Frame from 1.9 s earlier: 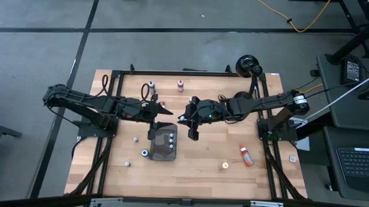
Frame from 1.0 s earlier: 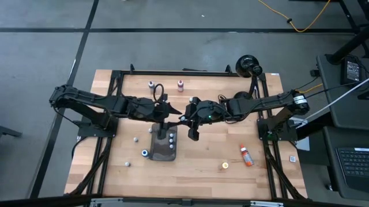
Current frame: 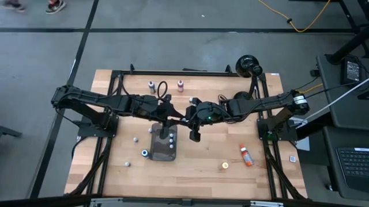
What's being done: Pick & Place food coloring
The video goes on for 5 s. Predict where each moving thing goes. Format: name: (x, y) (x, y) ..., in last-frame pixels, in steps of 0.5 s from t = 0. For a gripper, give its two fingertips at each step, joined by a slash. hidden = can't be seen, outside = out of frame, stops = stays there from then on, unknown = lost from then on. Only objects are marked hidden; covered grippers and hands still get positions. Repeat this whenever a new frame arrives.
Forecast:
small blue food coloring bottle: (183, 121) (184, 121) (184, 121) (184, 121) (179, 129) (170, 137) hidden hidden hidden hidden hidden
robot's left gripper: (185, 118)/(185, 121) (185, 119)/(185, 120) (185, 119)/(185, 121) (184, 119)/(184, 121) (171, 112)/(171, 112) (162, 102)/(163, 107) (158, 100)/(159, 107) (152, 96)/(153, 102) stops
robot's right gripper: (180, 124)/(180, 120) (180, 124)/(181, 121) (180, 124)/(180, 121) (180, 125)/(181, 122) (177, 133)/(177, 130) (166, 140)/(166, 137) (162, 146)/(162, 143) (160, 140)/(161, 137) (160, 134)/(160, 131) stops

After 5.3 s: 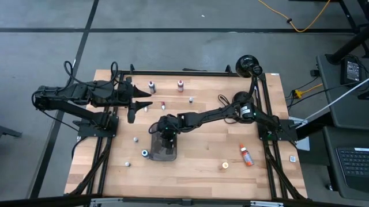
robot's left gripper: (152, 96)/(153, 102) (152, 96)/(153, 102) (152, 96)/(153, 102) (152, 96)/(152, 102) (152, 95)/(152, 102) (152, 95)/(152, 102) (151, 96)/(152, 102) (151, 96)/(152, 103) (150, 95)/(151, 102) (142, 90)/(143, 97) (142, 89)/(143, 96)
robot's right gripper: (161, 137)/(162, 134) (161, 137)/(162, 134) (161, 137)/(162, 134) (161, 137)/(162, 134) (161, 137)/(162, 133) (161, 138)/(162, 132) (161, 136)/(162, 131) (159, 133)/(160, 127) (164, 133)/(166, 127) (172, 143)/(173, 137) (180, 155)/(182, 148)

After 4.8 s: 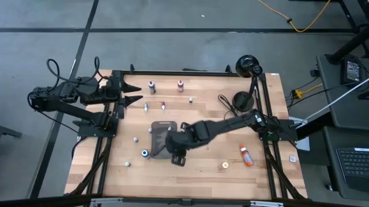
robot's left gripper: (142, 90)/(143, 96) (143, 88)/(144, 94) (148, 92)/(149, 98) (150, 93)/(151, 99) (150, 94)/(151, 99) (150, 94)/(152, 99) (151, 97)/(152, 103) (151, 97)/(152, 103) (151, 97)/(152, 103) (131, 91)/(131, 96) (119, 87)/(119, 92)
robot's right gripper: (175, 151)/(177, 144) (190, 158)/(192, 151) (202, 163)/(205, 156) (214, 162)/(214, 155) (232, 140)/(235, 133) (248, 123)/(252, 119) (254, 134)/(260, 132) (249, 142)/(257, 138) (241, 140)/(248, 138) (239, 143)/(246, 140) (238, 143)/(245, 140)

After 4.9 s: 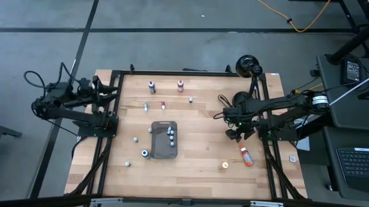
robot's left gripper: (120, 89)/(120, 94) (123, 89)/(125, 93) (130, 93)/(132, 97) (138, 98)/(140, 102) (144, 105)/(145, 109) (145, 109)/(146, 114) stops
robot's right gripper: (238, 143)/(245, 140) (237, 143)/(245, 140) (237, 143)/(244, 140) (237, 143)/(244, 140) (237, 143)/(244, 140) (237, 143)/(244, 140) (243, 144)/(251, 142) (240, 146)/(247, 144) (238, 150)/(246, 148) (243, 151)/(251, 149) (243, 149)/(252, 147)

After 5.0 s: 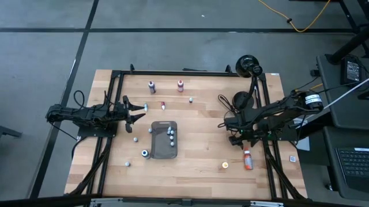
large orange food coloring bottle: (248, 159) (248, 159) (248, 159) (248, 159) (248, 158) (245, 154) (237, 145) (230, 135) (214, 129) (193, 126) (171, 123)
robot's right gripper: (243, 149)/(252, 147) (242, 151)/(253, 150) (243, 153)/(254, 151) (242, 153)/(252, 152) (244, 153)/(250, 153) (242, 151)/(246, 151) (235, 145)/(239, 143) (227, 132)/(230, 130) (218, 118)/(221, 115) (193, 113)/(195, 109) (169, 120)/(170, 116)

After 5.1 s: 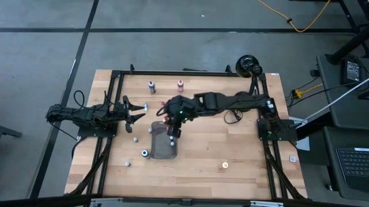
large orange food coloring bottle: (167, 122) hidden hidden hidden hidden hidden hidden (156, 129) stops
robot's right gripper: (165, 123)/(167, 118) (156, 128)/(157, 124) (153, 133)/(154, 128) (150, 132)/(152, 127) (152, 129)/(153, 125) (152, 127)/(154, 123) (152, 130)/(155, 124) (152, 130)/(156, 122) (160, 128)/(164, 118) (185, 140)/(187, 129) (210, 156)/(211, 145)

